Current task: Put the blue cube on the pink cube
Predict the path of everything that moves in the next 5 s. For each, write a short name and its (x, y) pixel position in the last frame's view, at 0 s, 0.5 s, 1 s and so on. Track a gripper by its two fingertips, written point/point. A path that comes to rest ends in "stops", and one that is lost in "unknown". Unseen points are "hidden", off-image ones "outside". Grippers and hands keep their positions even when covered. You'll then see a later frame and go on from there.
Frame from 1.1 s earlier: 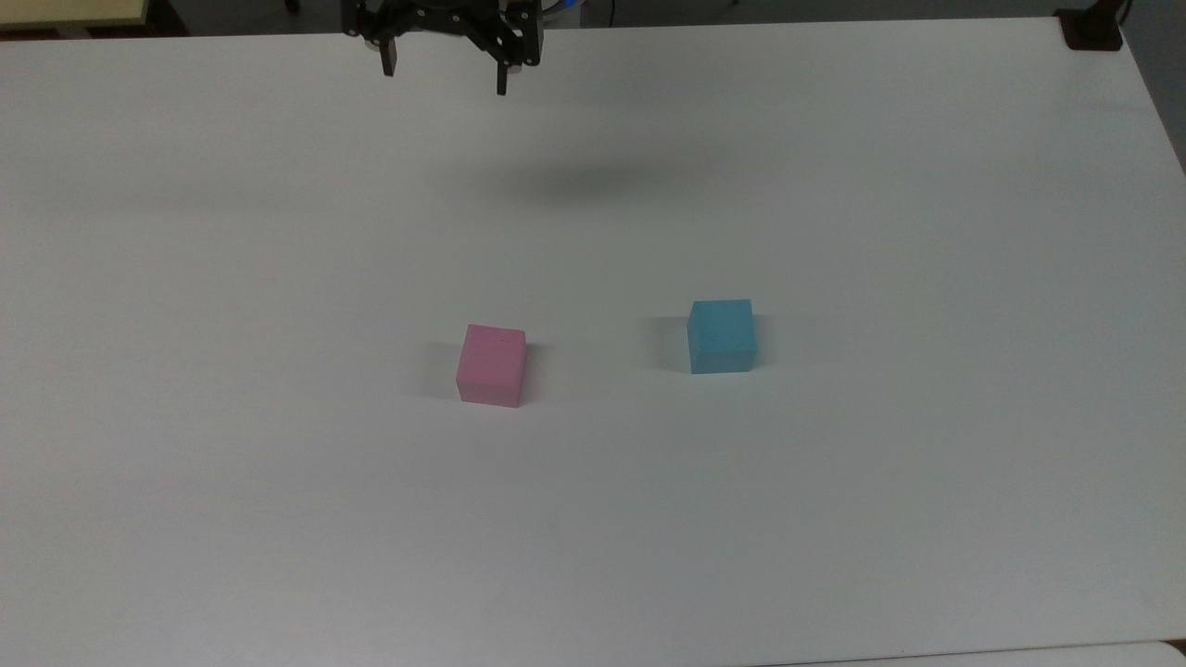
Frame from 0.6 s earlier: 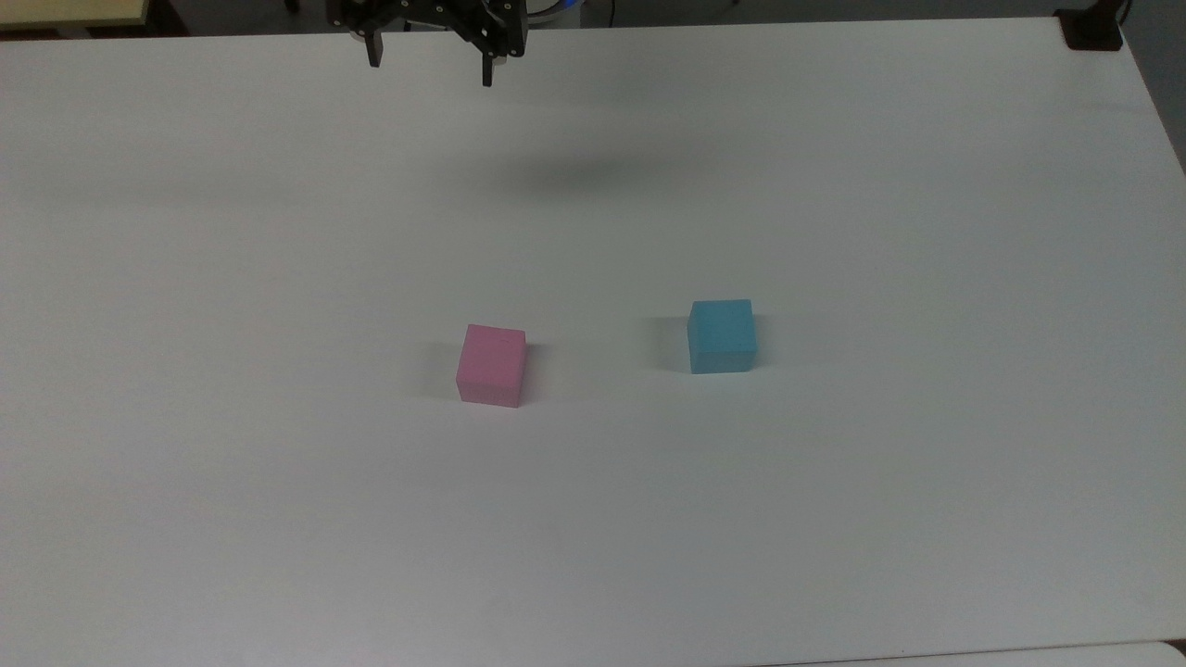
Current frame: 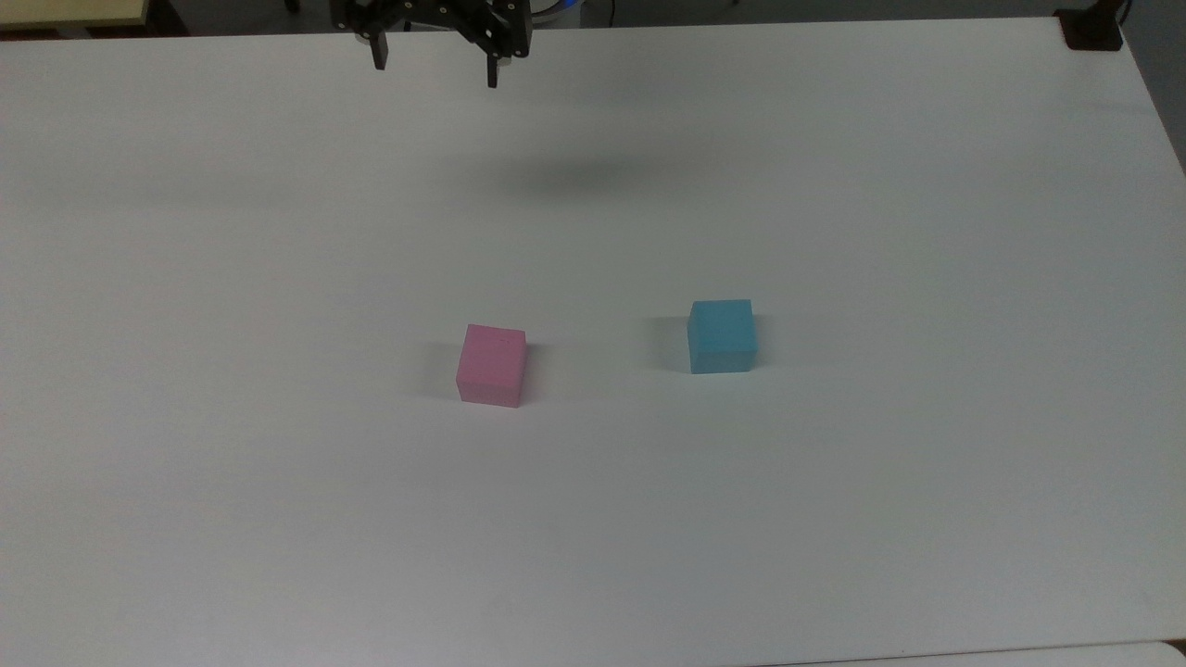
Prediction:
blue cube: (723, 335) (723, 335) (723, 335) (726, 340) (724, 355) (695, 374) stops
gripper: (388, 64)/(489, 80) (491, 159)/(587, 162) (639, 250)/(725, 254) (677, 302)/(758, 309) (695, 321)/(777, 328) (682, 309)/(766, 315) (637, 353)/(719, 342) (652, 382)/(730, 368) (630, 368)/(712, 354) (636, 369)/(715, 348) (645, 373)/(720, 347)

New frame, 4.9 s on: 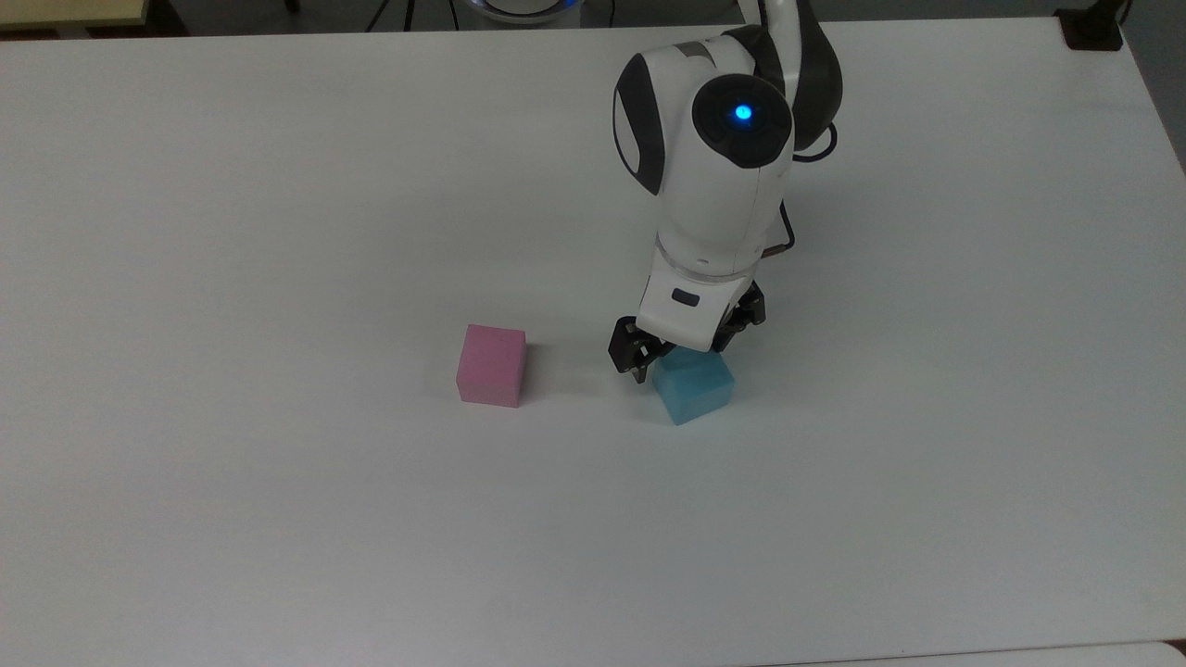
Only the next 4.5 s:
blue cube: (693, 382) (694, 382) (697, 391) (697, 391) (697, 392) (657, 386) (518, 346) (472, 339) stops
gripper: (644, 372)/(719, 346) (645, 364)/(719, 337) (648, 348)/(724, 319) (654, 369)/(730, 340) (665, 402)/(728, 377) (643, 388)/(701, 379) (471, 340)/(531, 344) (445, 332)/(504, 342) (438, 318)/(522, 339) (409, 235)/(504, 252)

